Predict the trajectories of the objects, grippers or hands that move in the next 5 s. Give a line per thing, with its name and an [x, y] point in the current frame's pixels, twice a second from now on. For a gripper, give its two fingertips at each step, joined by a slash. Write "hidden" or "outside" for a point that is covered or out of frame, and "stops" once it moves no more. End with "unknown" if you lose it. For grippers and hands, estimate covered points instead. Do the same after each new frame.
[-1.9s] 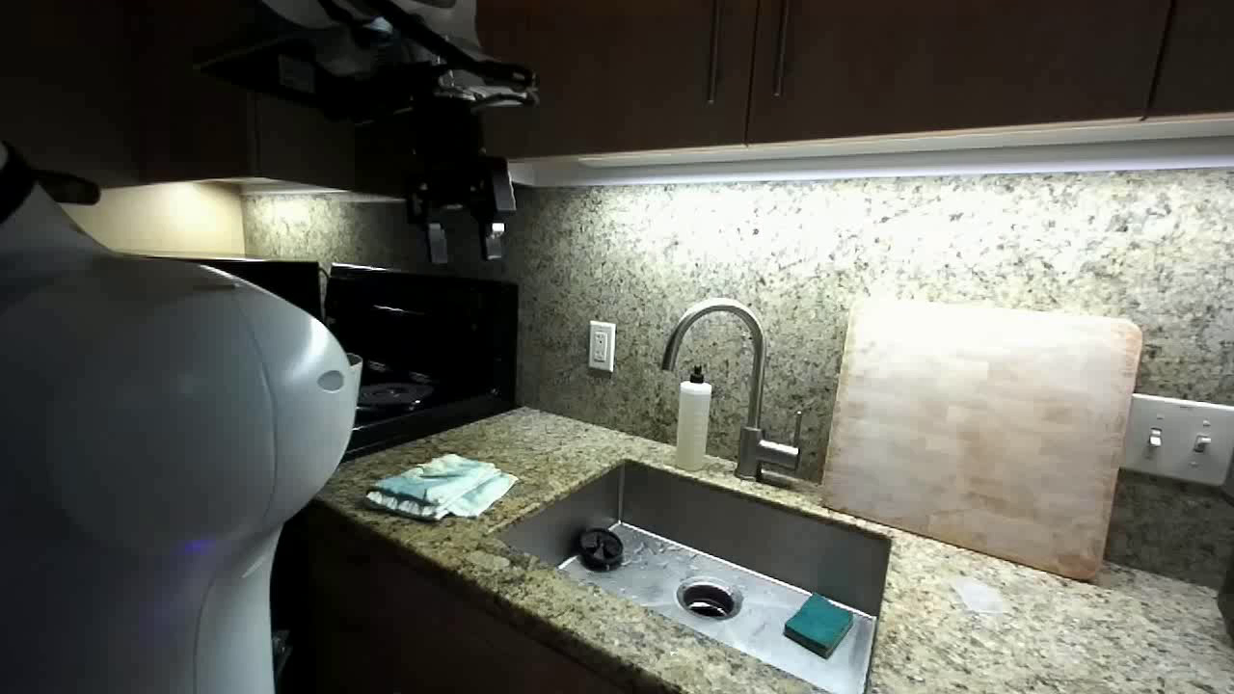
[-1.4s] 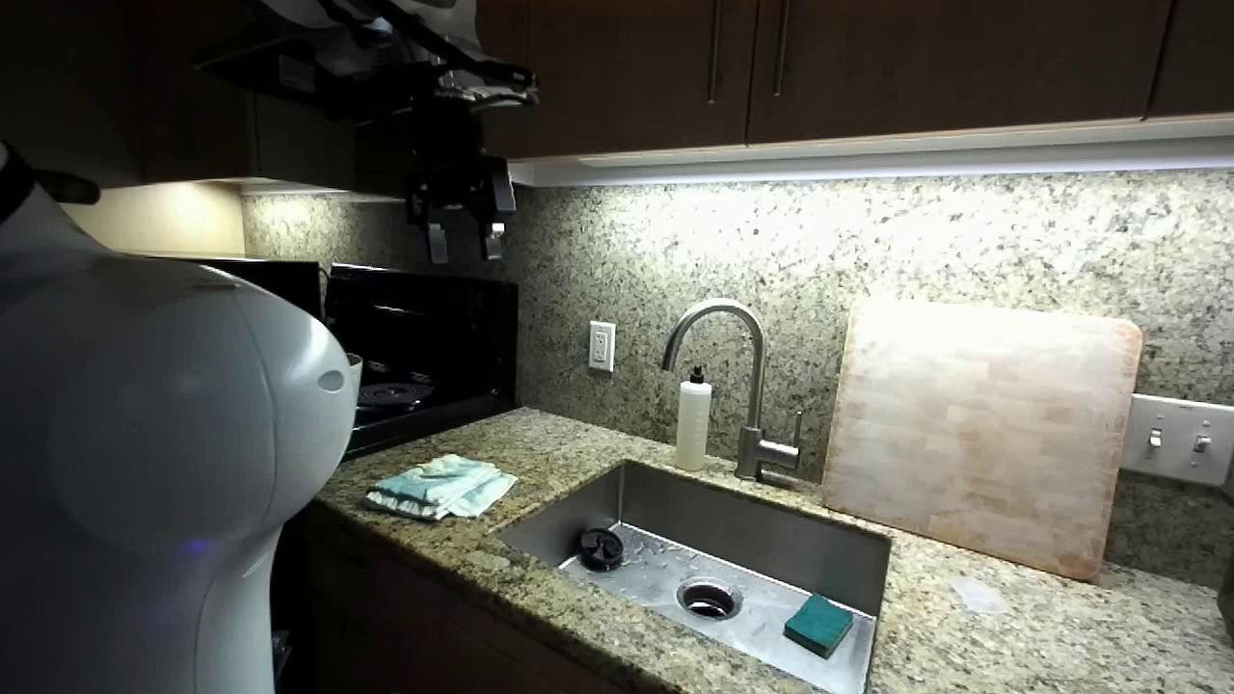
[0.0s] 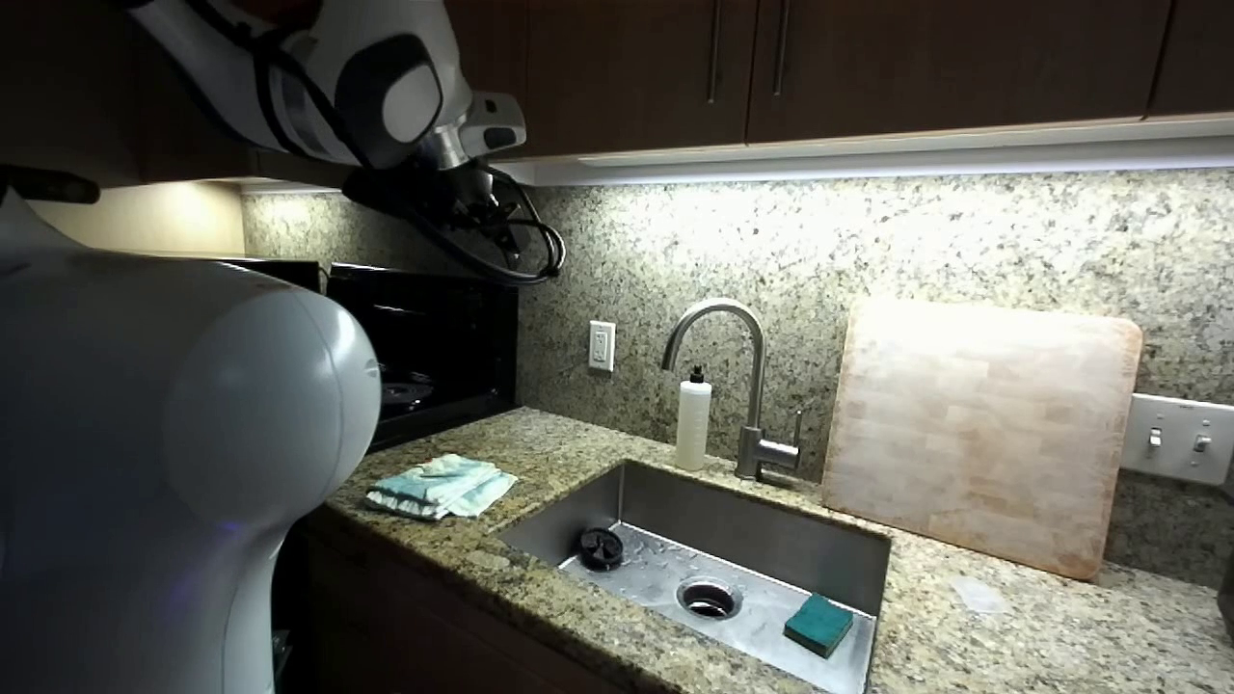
gripper: [514, 268]/[463, 248] [530, 231]/[478, 217] [534, 234]/[482, 221] [578, 251]/[530, 239] [604, 261]/[557, 252] [622, 274]/[577, 266] [619, 291]/[575, 282] [619, 291]/[575, 282] [619, 291]/[575, 282] [621, 290]/[578, 281] [650, 297]/[610, 289]

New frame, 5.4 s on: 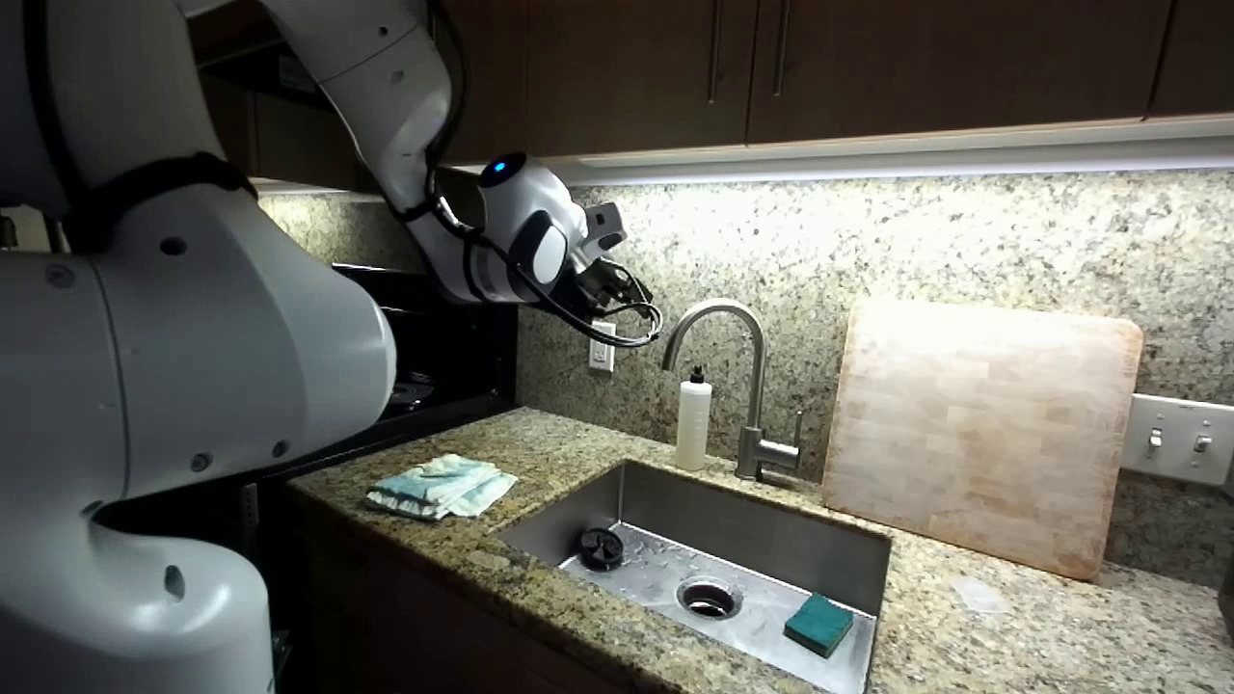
steel gooseneck faucet spout: [725, 353] [725, 353] [725, 353] [725, 353] [725, 353] [725, 353] [725, 353] [727, 353] [743, 357] [759, 362] [764, 362]
gripper: [645, 315]/[608, 304] [645, 318]/[608, 308] [638, 322]/[601, 313] [688, 353]/[650, 347] [700, 350]/[663, 345] [714, 348]/[676, 342] [717, 352]/[680, 345] [725, 360]/[691, 353] [742, 372]/[710, 366] [802, 394]/[768, 386] [803, 394]/[769, 386]

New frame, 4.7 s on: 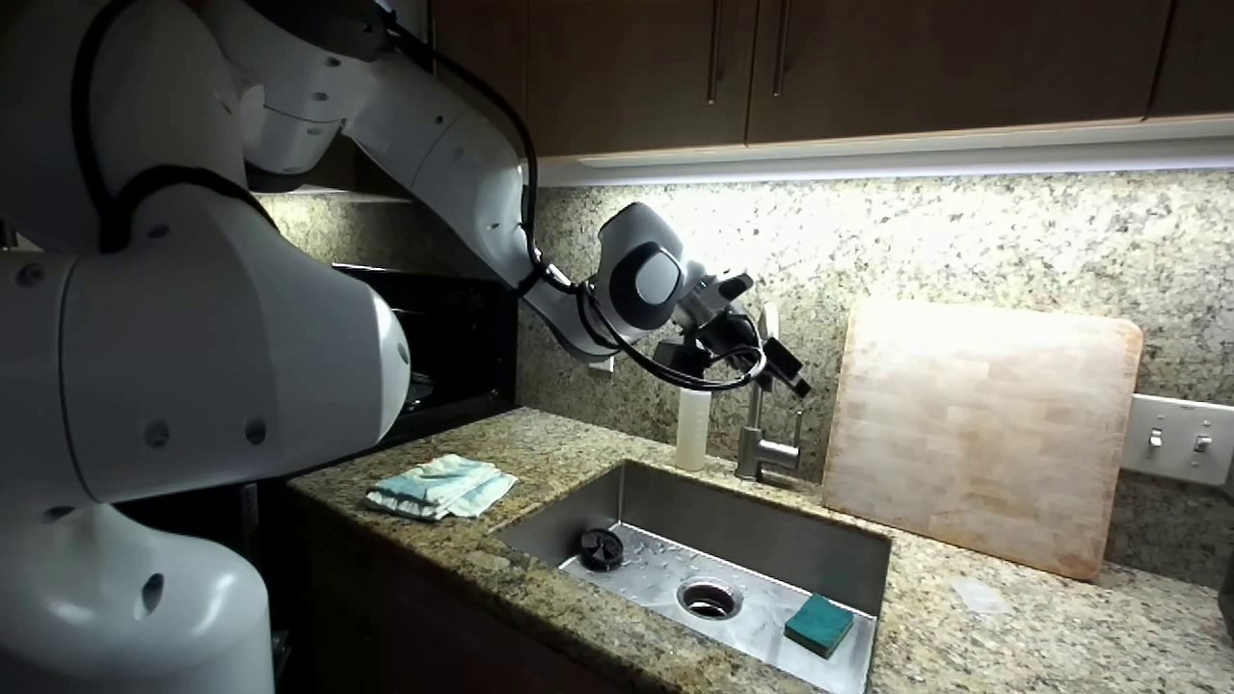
gripper: [803, 394]/[769, 386] [803, 394]/[769, 386] [803, 388]/[766, 381] [805, 360]/[760, 358] [808, 345]/[759, 344] [801, 341]/[753, 340] [783, 315]/[738, 315] [775, 317]/[730, 317] [733, 360]/[689, 355] [777, 375]/[733, 370] [759, 369]/[718, 361]

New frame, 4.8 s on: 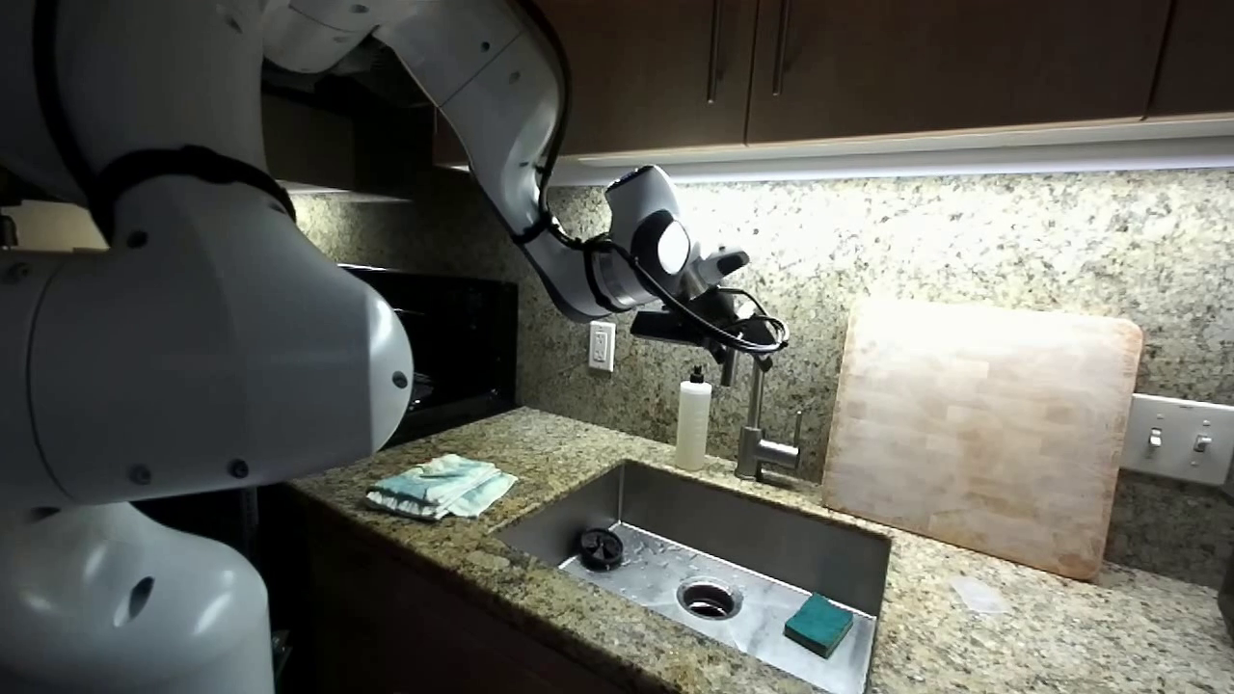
gripper: [766, 369]/[725, 362] [739, 381]/[699, 372] [725, 395]/[684, 388] [736, 399]/[695, 391] [784, 409]/[740, 398] [817, 390]/[769, 377] [803, 367]/[751, 352] [797, 369]/[744, 353] [802, 365]/[750, 347] [806, 364]/[757, 339] [805, 418]/[764, 382]

